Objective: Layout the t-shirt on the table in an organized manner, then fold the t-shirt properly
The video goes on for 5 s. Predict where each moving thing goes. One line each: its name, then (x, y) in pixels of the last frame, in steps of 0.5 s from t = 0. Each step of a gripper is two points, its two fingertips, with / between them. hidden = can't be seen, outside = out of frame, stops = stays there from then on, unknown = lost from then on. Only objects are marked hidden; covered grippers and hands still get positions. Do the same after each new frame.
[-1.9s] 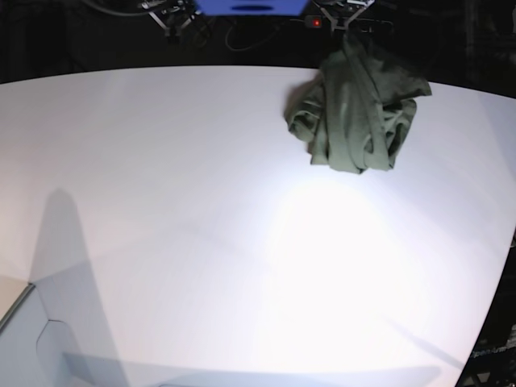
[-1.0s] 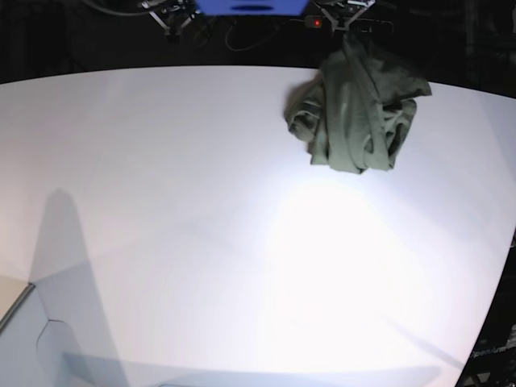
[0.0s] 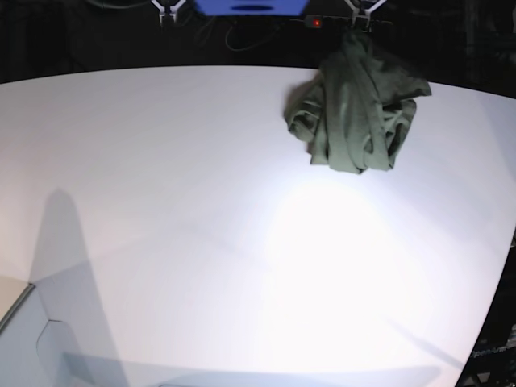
robot's left gripper: outside (355, 5)/(355, 5) (366, 42)/(366, 42) (379, 64)/(378, 64) (436, 81)/(427, 82) (439, 106)/(408, 111) (433, 93)/(404, 98) (416, 96)/(416, 96) stops
robot's right gripper: outside (156, 1)/(155, 1) (142, 38)/(140, 38) (138, 78)/(137, 79) (138, 117)/(134, 117) (141, 121)/(131, 122) (141, 121)/(130, 122) (233, 105)/(222, 109) (308, 98)/(287, 114) (310, 109)/(282, 129) (304, 116)/(291, 125)

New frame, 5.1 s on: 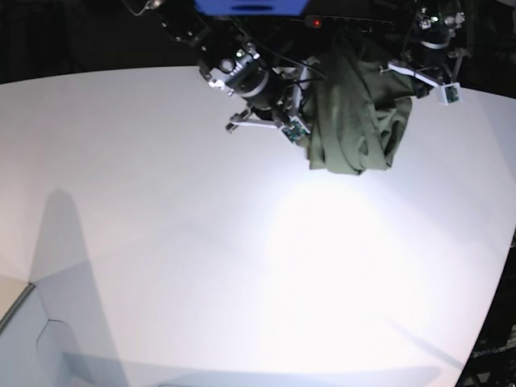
green t-shirt: (354, 108) (313, 121) (223, 248) (254, 343) (277, 312) (216, 297) (206, 288) (206, 288) (206, 287) (242, 259) (302, 213)
robot's left gripper: (417, 98)/(417, 98) (481, 135)/(481, 135) (478, 111)/(477, 111) (511, 102)/(511, 102) (513, 106)/(513, 106) (501, 136)/(499, 137) (411, 228)/(384, 239) (311, 257)/(287, 259) (294, 262)/(275, 264) (331, 262)/(330, 262) (419, 184)/(418, 184)
robot's right gripper: (298, 120)/(295, 122) (278, 193)/(276, 194) (230, 362)/(228, 363) outside outside (88, 345)/(85, 344) (57, 257)/(34, 245) (87, 192)/(63, 184) (89, 173)/(65, 166) (91, 176)/(66, 168) (122, 183)/(97, 179)

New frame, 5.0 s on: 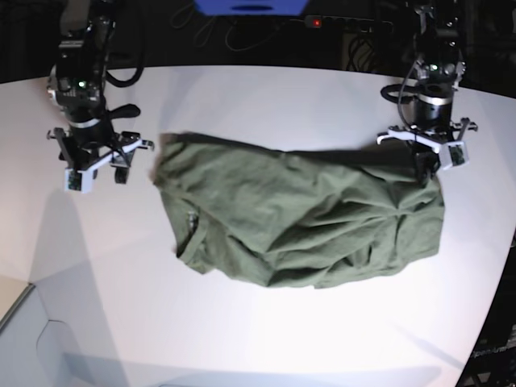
green t-shirt: (302, 213) (306, 207) (307, 205) (311, 203) (329, 194) (336, 191) (338, 189) (336, 192) (324, 168) stops
robot's left gripper: (419, 184)/(418, 184) (452, 170)/(433, 173) (480, 186)/(459, 201) (444, 200)/(428, 209) (471, 206)/(469, 207) (464, 185)/(463, 185) (470, 185)/(469, 185) (496, 169)/(494, 170) (426, 135)/(425, 136) (434, 138)/(415, 146) (501, 155)/(485, 170)
robot's right gripper: (122, 183)/(97, 179) (147, 186)/(121, 183) (147, 183)/(120, 180) (146, 184)/(119, 181) (173, 221)/(148, 221) (239, 227)/(214, 232) (222, 233)/(220, 233) (152, 256)/(150, 256) (83, 250)/(82, 249) (93, 236)/(92, 235) (101, 221)/(100, 221)

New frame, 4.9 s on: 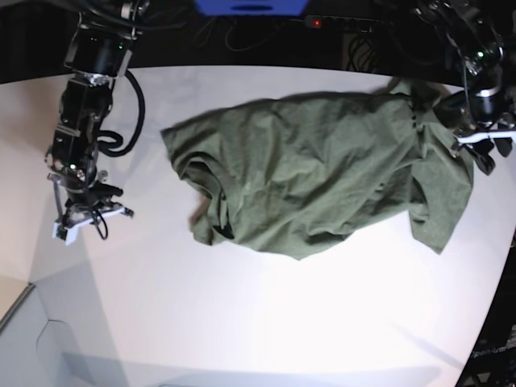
green t-shirt: (324, 168) (324, 168) (324, 168) (324, 168) (324, 168) (318, 173) (305, 184) (295, 192) (292, 195) stops
robot's left gripper: (500, 158)/(484, 173) (473, 184)/(458, 197) (471, 218)/(456, 230) (446, 239)/(430, 250) (448, 227)/(433, 238) (448, 222)/(433, 233) (464, 205)/(448, 214) (468, 205)/(453, 215) (459, 243)/(440, 252) (453, 145)/(434, 153) (455, 114)/(438, 123)
robot's right gripper: (99, 224)/(98, 224) (109, 220)/(106, 219) (132, 226)/(130, 225) (201, 244)/(177, 245) (236, 230)/(212, 233) (221, 237)/(211, 238) (145, 259)/(144, 258) (99, 247)/(97, 246) (102, 276)/(85, 268) (100, 213)/(81, 207) (101, 200)/(81, 194)

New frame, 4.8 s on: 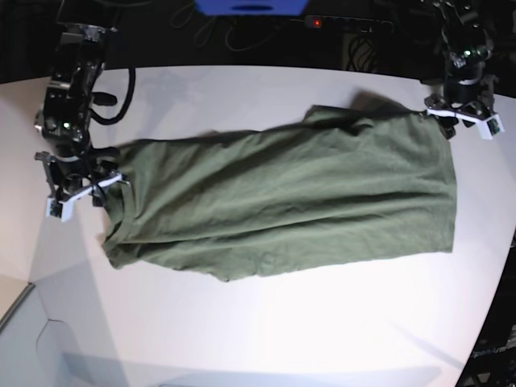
green t-shirt: (290, 197) (290, 197) (290, 197) (288, 199) (285, 202) (287, 209) (295, 220) (302, 232) stops
robot's left gripper: (464, 129)/(446, 138) (449, 124)/(432, 133) (437, 140)/(432, 142) (453, 178)/(451, 179) (459, 191)/(458, 192) (467, 197)/(466, 198) (483, 261)/(482, 261) (465, 260)/(464, 261) (473, 250)/(450, 267) (440, 198)/(416, 213) (425, 201)/(424, 201)
robot's right gripper: (101, 205)/(82, 199) (101, 197)/(82, 190) (101, 197)/(82, 190) (98, 175)/(79, 169) (121, 170)/(95, 166) (102, 182)/(99, 182) (115, 259)/(113, 259) (130, 301)/(128, 301) (118, 276)/(96, 275) (143, 217)/(121, 217) (141, 216)/(119, 217)

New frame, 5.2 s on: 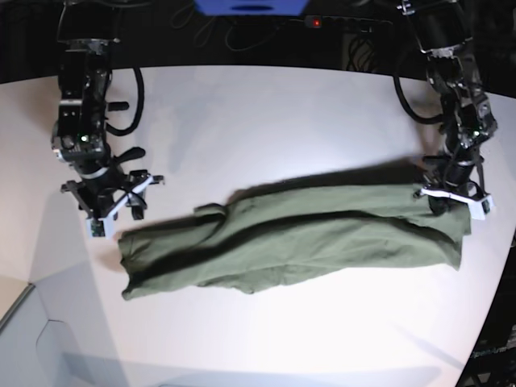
green t-shirt: (302, 235) (332, 224) (344, 214) (344, 214) (344, 214) (344, 214) (338, 217) (314, 227) (327, 216) (331, 201) (332, 206)
robot's left gripper: (435, 213)/(434, 214) (497, 194)/(496, 195) (490, 171)/(489, 172) (490, 171)/(489, 171) (490, 171)/(489, 172) (490, 171)/(489, 172) (494, 174)/(493, 175) (514, 208)/(513, 209) (498, 174)/(497, 174) (478, 162)/(477, 163) (490, 169)/(489, 169)
robot's right gripper: (141, 218)/(118, 219) (143, 225)/(120, 225) (185, 198)/(162, 199) (198, 200)/(176, 201) (198, 202)/(176, 204) (204, 205)/(183, 206) (187, 213)/(186, 213) (136, 272)/(134, 272) (147, 218)/(145, 218) (198, 211)/(197, 211) (209, 233)/(200, 235)

